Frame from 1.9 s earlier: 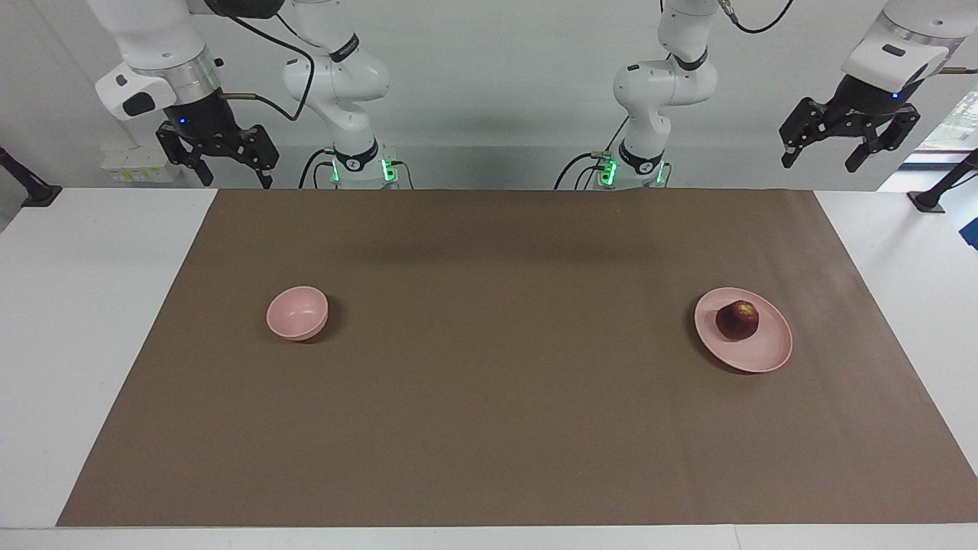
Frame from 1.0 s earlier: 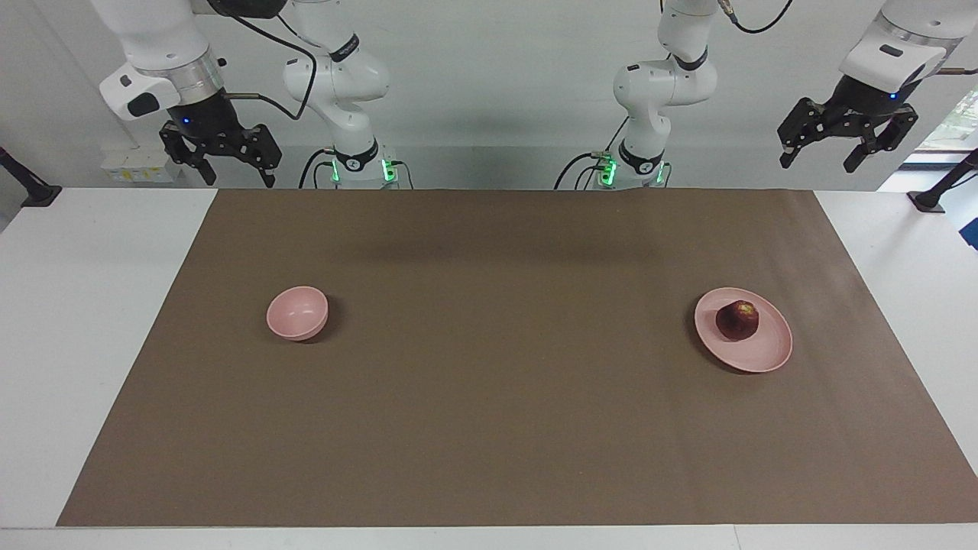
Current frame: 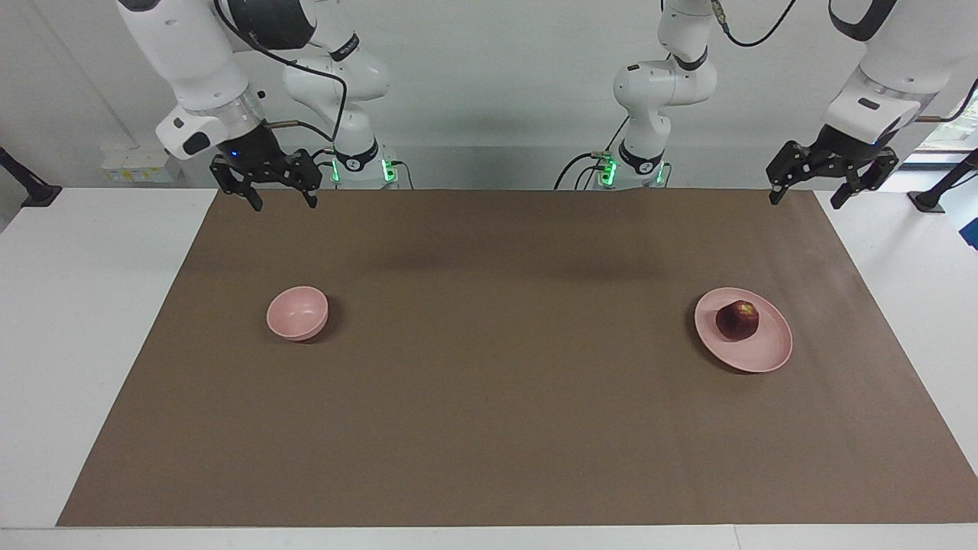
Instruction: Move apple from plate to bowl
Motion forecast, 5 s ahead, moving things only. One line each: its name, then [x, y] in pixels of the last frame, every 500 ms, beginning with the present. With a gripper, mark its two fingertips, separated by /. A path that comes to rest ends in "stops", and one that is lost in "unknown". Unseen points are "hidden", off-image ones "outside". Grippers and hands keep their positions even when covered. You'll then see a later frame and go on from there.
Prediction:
dark red apple: [738, 319] [738, 319] [738, 319] [738, 319] [741, 321] [743, 315] [688, 304] [643, 284] [602, 266] [589, 267] [580, 267]
robot's left gripper: [777, 200]/[834, 203] [752, 260]/[803, 263] [742, 293]/[789, 298] [726, 320]/[769, 324] [730, 323]/[760, 326] [733, 318]/[762, 321] [686, 303]/[709, 312] [626, 276]/[647, 291] [597, 258]/[616, 275] [583, 260]/[603, 277] [574, 260]/[594, 276]
robot's right gripper: [261, 206]/[312, 203] [371, 242]/[413, 243] [427, 244]/[458, 253] [480, 254]/[498, 276] [493, 253]/[508, 279] [514, 247]/[520, 279] [550, 248]/[549, 282] [574, 262]/[572, 296] [588, 263]/[588, 295] [585, 267]/[585, 299] [577, 272]/[576, 305]

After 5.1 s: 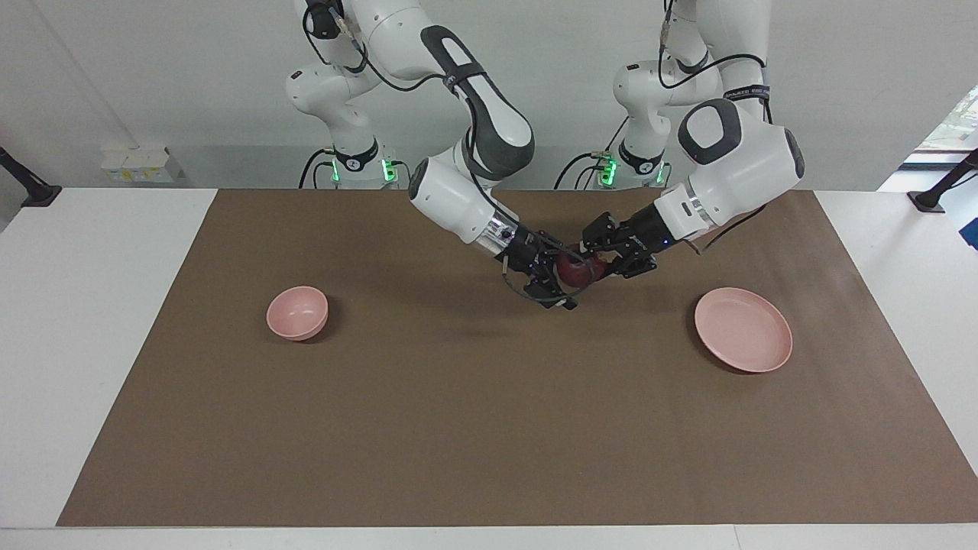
dark red apple: [578, 267] [581, 269] [584, 269] [584, 269] [583, 269] [580, 269] [560, 268] [506, 265] [417, 264] [315, 281] [292, 308]
robot's left gripper: [574, 261]/[594, 277] [576, 264]/[597, 280] [569, 265]/[590, 280] [569, 265]/[590, 280] [566, 261]/[591, 278] [567, 250]/[599, 273] [607, 247]/[645, 268] [640, 258]/[684, 274] [663, 259]/[714, 272] [707, 218]/[766, 229] [719, 211]/[779, 221]
robot's right gripper: [575, 271]/[575, 304] [579, 262]/[579, 295] [586, 259]/[587, 286] [586, 259]/[587, 286] [585, 261]/[586, 287] [584, 263]/[584, 288] [577, 267]/[580, 291] [523, 264]/[543, 278] [406, 255]/[437, 264] [295, 281]/[329, 284] [283, 308]/[314, 311]

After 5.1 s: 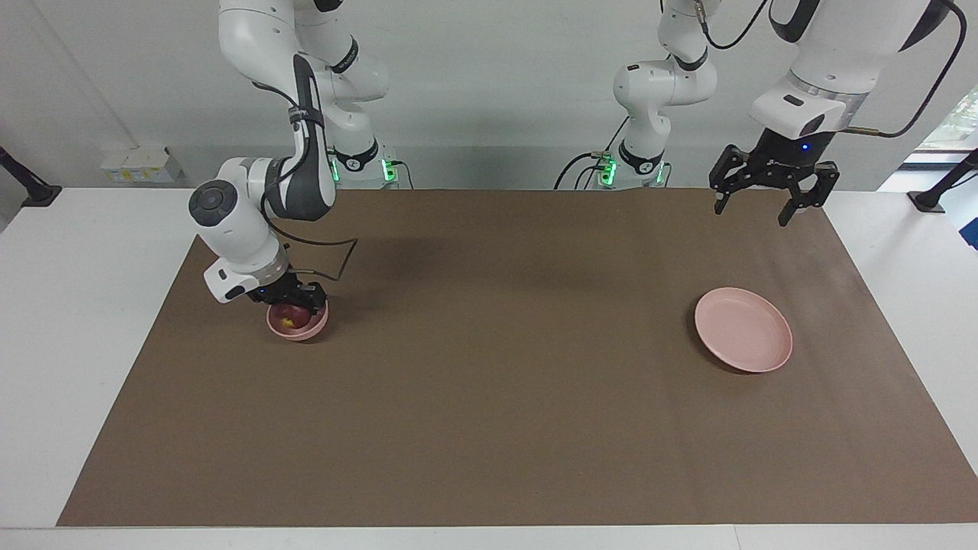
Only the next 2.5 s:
robot's left gripper: [722, 211]/[782, 221] [730, 205]/[789, 214] [736, 190]/[794, 198] [736, 183]/[794, 191] [747, 182]/[804, 189] [745, 181]/[803, 189]
robot's right gripper: [284, 309]/[315, 312] [282, 312]/[319, 316] [260, 290]/[305, 294] [216, 181]/[269, 185] [219, 170]/[273, 174] [219, 171]/[273, 174]

